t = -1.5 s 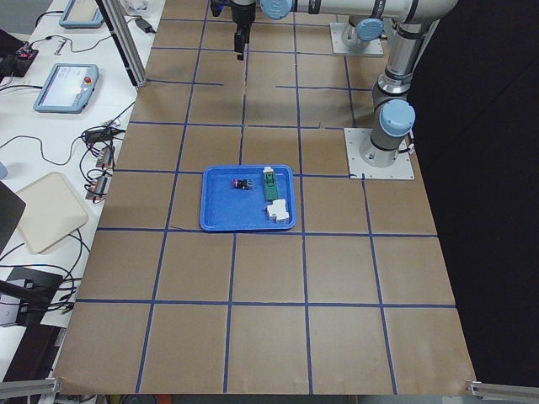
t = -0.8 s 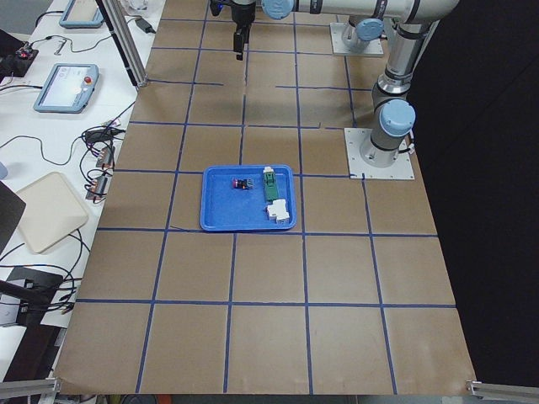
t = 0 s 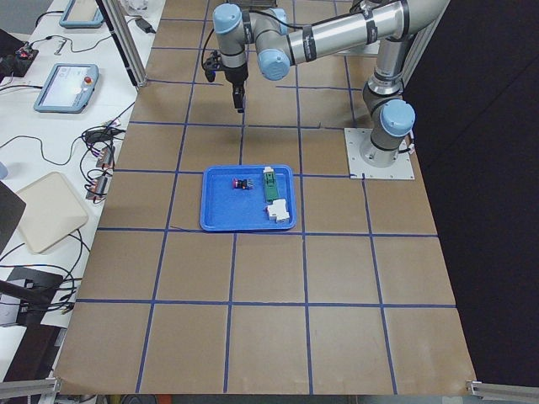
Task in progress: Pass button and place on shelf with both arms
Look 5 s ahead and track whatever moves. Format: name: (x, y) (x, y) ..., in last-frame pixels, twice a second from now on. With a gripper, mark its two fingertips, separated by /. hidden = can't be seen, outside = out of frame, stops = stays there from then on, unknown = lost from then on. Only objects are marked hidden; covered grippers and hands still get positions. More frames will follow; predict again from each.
red and black push button: (243, 183) (243, 183) (243, 183) (241, 183) (237, 179) (232, 172) (221, 119) (220, 82) (228, 54) (233, 32) hidden
robot's left gripper: (241, 112)/(242, 94) (234, 152)/(237, 133) (239, 184)/(243, 165) (250, 191)/(253, 173) (250, 188)/(252, 180) (235, 177)/(240, 170) (218, 128)/(227, 125) (216, 89)/(226, 88) (225, 56)/(234, 58) (235, 33)/(243, 37) (244, 14)/(251, 19)

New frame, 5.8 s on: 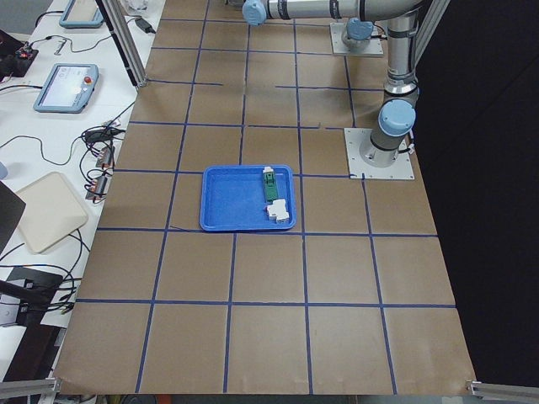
robot's left gripper: (247, 2)/(255, 7) outside/(255, 5) outside/(256, 4) outside/(257, 5) outside/(258, 5) outside/(258, 5) outside/(258, 5) outside/(259, 5) outside/(262, 4) (232, 7)/(254, 13) (225, 32)/(246, 28)

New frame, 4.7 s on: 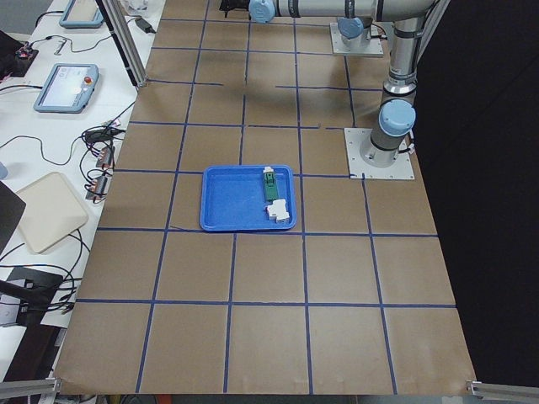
robot's left gripper: (228, 15)/(250, 18) (227, 37)/(246, 31) (242, 49)/(254, 34) (252, 58)/(261, 41) (256, 65)/(262, 49) stops

